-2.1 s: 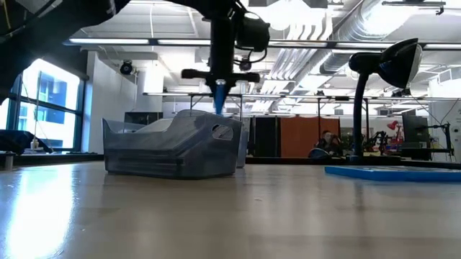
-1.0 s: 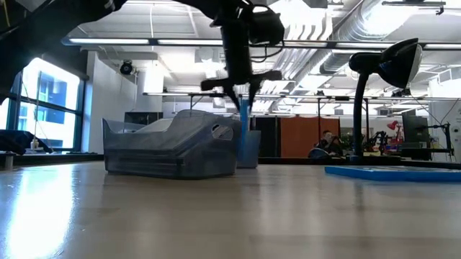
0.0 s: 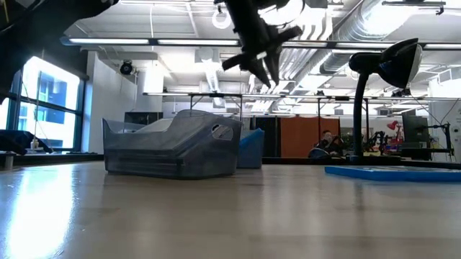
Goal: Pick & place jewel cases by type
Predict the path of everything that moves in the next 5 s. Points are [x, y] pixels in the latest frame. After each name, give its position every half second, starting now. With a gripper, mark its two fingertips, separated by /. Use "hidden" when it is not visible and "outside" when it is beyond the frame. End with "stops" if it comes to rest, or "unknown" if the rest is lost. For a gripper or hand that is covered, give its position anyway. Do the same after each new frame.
clear plastic bin with black cases: [172, 145] [172, 145] [172, 145] [172, 145] [172, 145] [172, 145] [172, 145] [172, 145] [172, 145] [167, 145] [122, 143]
robot's left gripper: [271, 88]/[278, 86] [244, 39]/[252, 37] [224, 11]/[232, 9] [225, 10]/[233, 8] [225, 11]/[232, 9] [225, 11]/[232, 9] [224, 12]/[232, 10] [219, 30]/[226, 30] [189, 89]/[194, 91] [198, 126]/[203, 128] [157, 130]/[159, 133]

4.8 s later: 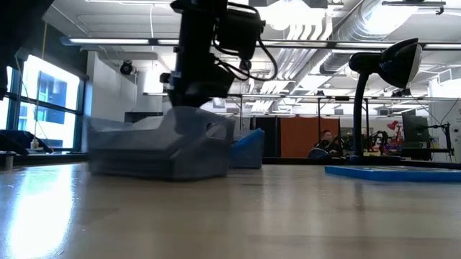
blue disc case: [236, 148] [236, 148] [236, 148] [236, 148] [236, 148] [239, 148] [246, 148] [254, 149] [259, 149] stops
blue disc case: hidden hidden hidden hidden hidden [186, 165] [197, 167] [216, 169] [231, 171] [238, 172] [274, 176]
clear plastic bin with black cases: [160, 145] [98, 141] [92, 141] stops
clear plastic bin: [234, 149] [234, 149] [234, 149] [234, 149] [234, 149] [237, 149] [242, 149] [249, 149] [253, 149] stops
robot's left gripper: [182, 129]/[185, 132] [128, 118]/[132, 123] [133, 85]/[139, 88] [133, 139]/[140, 140] [130, 142]/[137, 143] [148, 168]/[154, 168] [165, 172]/[170, 171] [236, 150]/[242, 147] [227, 72]/[234, 71] [224, 60]/[231, 59] [203, 99]/[211, 98]
robot's right gripper: outside outside outside outside [328, 117]/[322, 102] [303, 125]/[295, 113] [303, 125]/[296, 115] [299, 131]/[285, 123] [242, 155]/[244, 146] [237, 198]/[242, 191] [290, 210]/[290, 203]

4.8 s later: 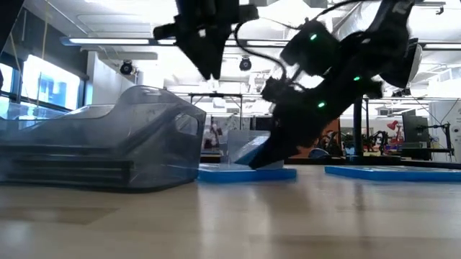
blue disc case: [242, 173] [323, 181] [388, 186] [388, 186] [388, 186] [388, 186] [388, 186] [395, 187] [399, 176] [403, 143] [399, 135]
robot's left gripper: [209, 80]/[216, 80] [238, 107]/[246, 103] [303, 103]/[316, 92] [309, 138]/[320, 132] [307, 137]/[315, 131] [304, 148]/[312, 142] [314, 160]/[323, 153] [320, 174]/[329, 166] [352, 156]/[362, 144] [356, 112]/[367, 99] [344, 143]/[356, 132]
robot's right gripper: [262, 213]/[265, 204] [396, 218]/[379, 208] [452, 160]/[413, 162] outside outside outside outside outside outside outside outside

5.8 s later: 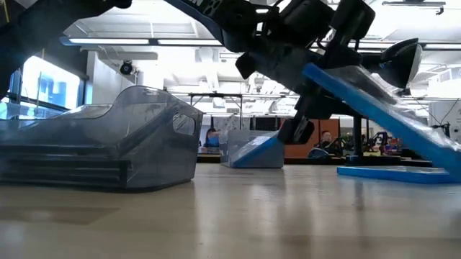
blue disc case: [393, 122] [383, 113] [357, 104] [270, 94] [249, 106] [243, 124] [251, 128] [258, 134] [253, 135] [249, 135] [249, 135]
robot's left gripper: [388, 116]/[399, 99] [381, 118]/[382, 116] [354, 79]/[354, 78] [270, 78]/[271, 77] [239, 97]/[240, 97] [245, 114]/[252, 115] [250, 88]/[261, 87] [299, 43]/[312, 34] [343, 95]/[364, 85] [334, 99]/[351, 89] [281, 80]/[292, 82]
robot's right gripper: outside outside outside outside outside outside outside outside outside [445, 194]/[421, 164] [451, 195]/[424, 166]

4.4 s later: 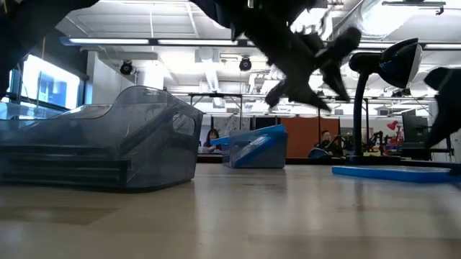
blue disc case: [249, 135] [249, 135] [249, 135] [249, 135] [249, 135] [256, 134] [257, 133] [258, 134] [261, 140] stops
robot's left gripper: [334, 111]/[351, 102] [289, 75]/[301, 75] [235, 97]/[247, 99] [213, 122]/[224, 121] [218, 143]/[229, 138] [227, 139]/[238, 134] [241, 131]/[250, 125] [246, 137]/[256, 131] [254, 132]/[263, 126] [305, 86]/[313, 75] [339, 95]/[357, 84]
robot's right gripper: [456, 197]/[428, 166] [452, 196]/[427, 167] [439, 187]/[415, 158] [441, 190]/[415, 160] [445, 192]/[418, 162] [444, 192]/[418, 162] [441, 190]/[416, 160] [441, 193]/[414, 163] [438, 196]/[409, 165] [453, 196]/[422, 165] outside/[443, 167]

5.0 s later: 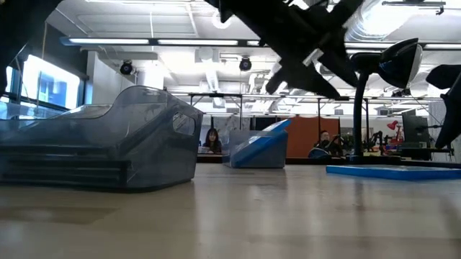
blue disc case: [395, 172] [395, 172] [395, 172] [393, 173] [394, 176] [405, 184] [407, 184] [416, 183] [421, 174] [425, 155] [426, 158]
robot's left gripper: [339, 95]/[357, 84] [373, 97]/[402, 79] [380, 93]/[409, 73] [377, 97]/[405, 78] [369, 108]/[398, 88] [341, 123]/[368, 109] [344, 162]/[368, 149] [363, 182]/[391, 165] [381, 166]/[411, 145] [375, 137]/[404, 113] [373, 141]/[404, 116]
robot's right gripper: outside/[443, 167] [434, 150]/[415, 129] [362, 160]/[369, 158] [374, 185]/[378, 182] [394, 201]/[384, 203] outside/[427, 165] outside outside outside outside outside

